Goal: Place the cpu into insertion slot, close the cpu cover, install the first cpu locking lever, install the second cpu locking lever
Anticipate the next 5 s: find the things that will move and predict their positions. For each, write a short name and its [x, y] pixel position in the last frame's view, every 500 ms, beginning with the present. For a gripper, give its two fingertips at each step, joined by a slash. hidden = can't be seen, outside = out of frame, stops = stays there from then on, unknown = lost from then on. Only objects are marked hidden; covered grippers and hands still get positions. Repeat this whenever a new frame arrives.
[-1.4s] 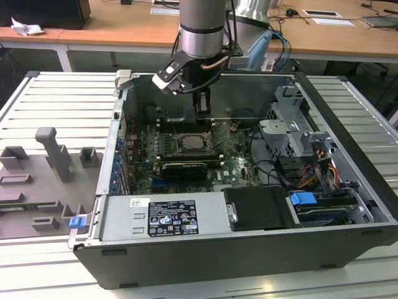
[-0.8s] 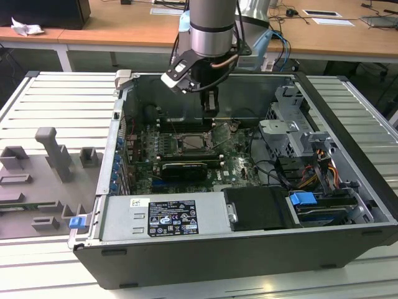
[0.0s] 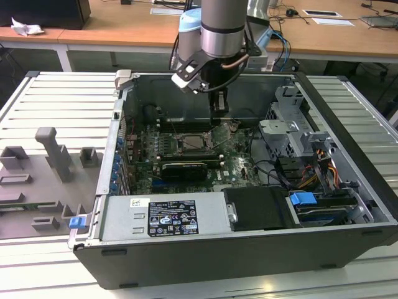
gripper: [215, 126]/[215, 126] [218, 127]/[218, 127] [220, 127]/[220, 127] [222, 127]/[222, 127] [224, 127]/[224, 126] [225, 127]/[225, 127] [228, 127]/[227, 127] [229, 128]/[229, 128] [231, 129]/[231, 128] [234, 129]/[234, 129] [238, 132]/[238, 132]

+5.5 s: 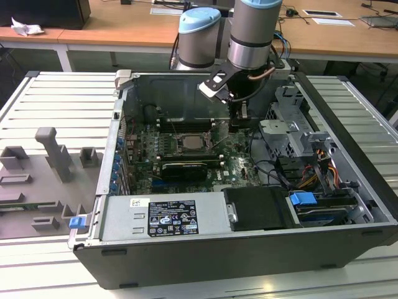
gripper: [234, 133]/[234, 133] [231, 133]/[231, 133] [230, 133]/[230, 133] [229, 133]/[229, 133] [229, 133]/[229, 133] [228, 133]/[228, 133] stops

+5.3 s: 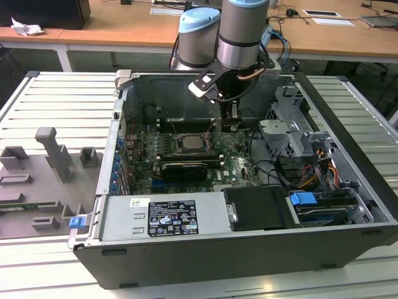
metal CPU socket cover: [213, 133] [212, 133] [212, 132] [211, 132] [210, 132] [209, 132] [208, 132] [207, 132] [194, 143] stops
gripper: [225, 133]/[225, 133] [224, 133]/[224, 133] [224, 133]/[224, 133] [223, 133]/[223, 133] [222, 133]/[222, 133] [220, 133]/[220, 133] [217, 133]/[217, 133] [215, 133]/[215, 133] [214, 133]/[214, 133] [213, 135]/[213, 134] [209, 135]/[209, 135]

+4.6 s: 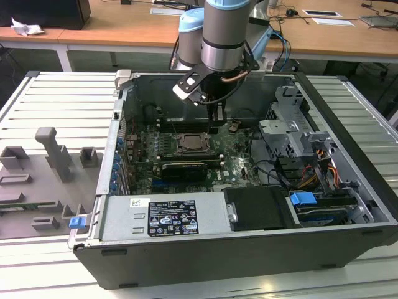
gripper: [213, 135]/[213, 135] [208, 135]/[208, 135] [197, 135]/[197, 135] [194, 135]/[194, 135] [192, 135]/[192, 135] [193, 133]/[193, 133] [193, 131]/[193, 131] [193, 128]/[193, 127] [193, 125]/[193, 125] stops

